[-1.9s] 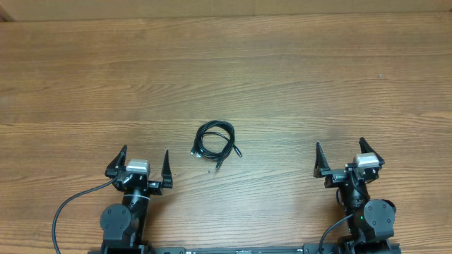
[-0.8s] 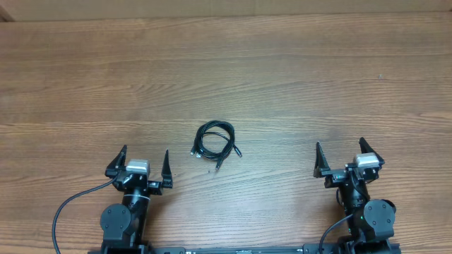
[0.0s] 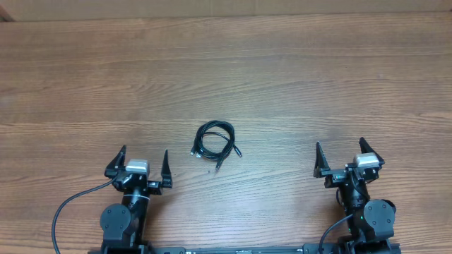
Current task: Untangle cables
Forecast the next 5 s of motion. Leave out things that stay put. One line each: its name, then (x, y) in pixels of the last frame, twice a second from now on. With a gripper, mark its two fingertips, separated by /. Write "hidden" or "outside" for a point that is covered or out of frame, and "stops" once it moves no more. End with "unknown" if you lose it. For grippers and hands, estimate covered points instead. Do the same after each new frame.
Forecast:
black cable bundle: (215, 143) (215, 143) (215, 143) (215, 143) (215, 143) (215, 143) (215, 143) (217, 142) (230, 140) (249, 137) (242, 130)
robot's left gripper: (127, 147)/(165, 151) (125, 147)/(163, 151) (140, 146)/(177, 155) (139, 133)/(178, 146) (160, 96)/(193, 102) (197, 125)/(218, 124) (189, 147)/(205, 145) (199, 145)/(200, 145) (225, 108)/(225, 108) (241, 105)/(241, 105) (240, 108)/(241, 108)
robot's right gripper: (319, 144)/(358, 139) (317, 145)/(356, 139) (303, 158)/(337, 147) (306, 167)/(340, 150) (301, 131)/(334, 123) (292, 127)/(321, 124) (293, 130)/(320, 128) (292, 131)/(319, 130) (290, 126)/(311, 128) (280, 127)/(297, 134) (275, 132)/(293, 137)

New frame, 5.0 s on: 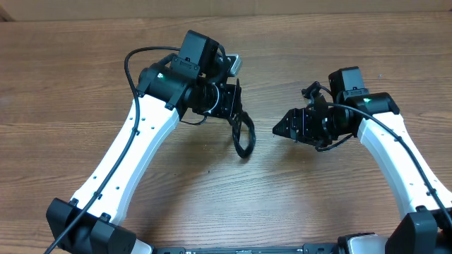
black cable bundle: (242, 130) (238, 132) (233, 134) (232, 135) (231, 134) (230, 133) (255, 112) (273, 99) (272, 99) (273, 99) (269, 110)
robot's left gripper: (240, 108)/(241, 108) (229, 105)/(229, 105) (227, 104)/(228, 104) (228, 104)/(228, 104) (228, 104)/(229, 104) (229, 105)/(229, 105) (219, 96)/(220, 96) (251, 107)/(258, 108) (251, 107)/(256, 107) (256, 108)/(256, 109) (255, 112)/(255, 112)
robot's right gripper: (275, 132)/(293, 137) (270, 142)/(286, 139) (234, 146)/(247, 139) (218, 142)/(233, 136) (222, 135)/(227, 134) (223, 137)/(224, 137) (239, 112)/(239, 112) (258, 103)/(258, 103) (259, 99)/(259, 99) (260, 98)/(260, 98) (287, 113)/(287, 113)

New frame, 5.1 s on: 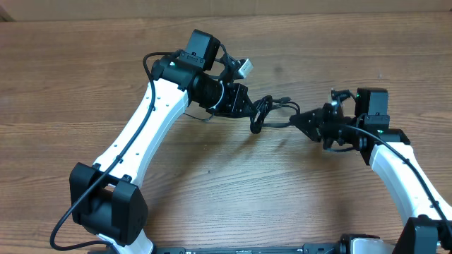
black cable bundle: (268, 112) (259, 111) (249, 111) (243, 109) (242, 107) (242, 106) (244, 107) (246, 107) (248, 104) (251, 101) (256, 92)
robot's left gripper: (255, 112)/(255, 112) (256, 107)/(256, 107) (247, 101)/(247, 101) (241, 95)/(241, 95) (245, 88)/(245, 88) (245, 88)/(245, 88) (250, 91)/(250, 91) (252, 92)/(252, 92) (252, 88)/(252, 88) (236, 90)/(236, 90) (220, 103)/(220, 103)
robot's right gripper: (293, 121)/(293, 121) (309, 134)/(315, 139) (297, 112)/(305, 119) (294, 110)/(302, 120) (268, 109)/(277, 121) (249, 99)/(257, 113) (246, 92)/(250, 100) (242, 94)/(248, 102) (244, 96)/(248, 101) (249, 99)/(249, 99) (274, 73)/(274, 73)

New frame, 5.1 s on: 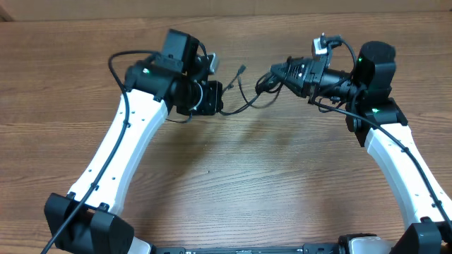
black cable bundle: (256, 90) (276, 129) (279, 137) (275, 134) (280, 134) (273, 135) (256, 131) (265, 123) (273, 116) (269, 118) (263, 119)
robot's left gripper: (221, 107)/(221, 107) (218, 113)/(237, 113) (276, 121)/(290, 126) (277, 113)/(287, 118) (284, 119)/(285, 119) (278, 125)/(278, 125) (248, 120)/(248, 120) (271, 106)/(271, 106) (276, 102)/(276, 102) (279, 101)/(279, 101) (271, 106)/(271, 106)
robot's right gripper: (274, 69)/(274, 69) (275, 113)/(275, 113) (283, 120)/(283, 120) (279, 107)/(279, 107) (283, 109)/(283, 109) (287, 123)/(287, 123) (330, 133)/(330, 133) (301, 114)/(306, 118) (292, 109)/(295, 113) (271, 106)/(275, 110) (298, 89)/(298, 89)

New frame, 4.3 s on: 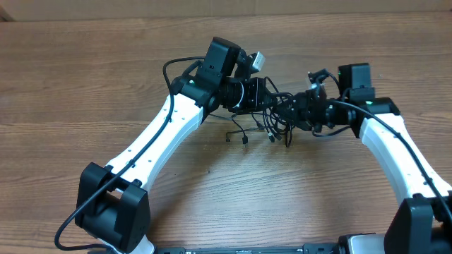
black cable bundle: (272, 118) (266, 119) (260, 120) (263, 112) (279, 93) (277, 87) (274, 81) (267, 85) (264, 109) (265, 123) (263, 122)
robot's left gripper: (276, 102)/(276, 102) (281, 100)/(281, 100) (262, 109)/(262, 109) (263, 100)/(263, 100) (274, 82)/(274, 82) (276, 80)/(276, 80) (272, 55)/(272, 55) (244, 50)/(244, 50) (271, 96)/(271, 96) (268, 94)/(268, 94) (267, 93)/(267, 93)
robot's right gripper: (275, 110)/(279, 115) (275, 105)/(275, 105) (341, 81)/(341, 81) (359, 89)/(358, 94) (323, 91)/(327, 101) (300, 98)/(310, 108) (313, 110)/(324, 120) (336, 122)/(344, 132) (328, 121)/(338, 132) (293, 123)/(304, 133) (277, 116)/(287, 123)

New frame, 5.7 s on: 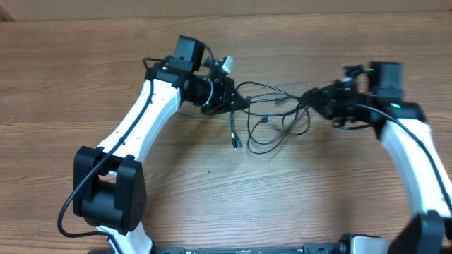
black cable bundle: (271, 116) (294, 123) (311, 142) (305, 145) (302, 143) (300, 141) (298, 140) (294, 142) (291, 143) stops
robot's left gripper: (244, 105)/(245, 105) (233, 122)/(233, 122) (222, 112)/(235, 114) (252, 95)/(270, 101) (312, 124)/(329, 131) (296, 128)/(314, 131) (295, 125)/(311, 127) (293, 134)/(303, 135) (277, 134)/(292, 135) (269, 123)/(281, 124) (269, 132)/(277, 132)
robot's right gripper: (308, 98)/(308, 98) (338, 112)/(338, 112) (330, 124)/(330, 124) (313, 119)/(330, 130) (384, 111)/(398, 132) (382, 112)/(397, 133) (382, 112)/(397, 133) (382, 113)/(396, 134) stops

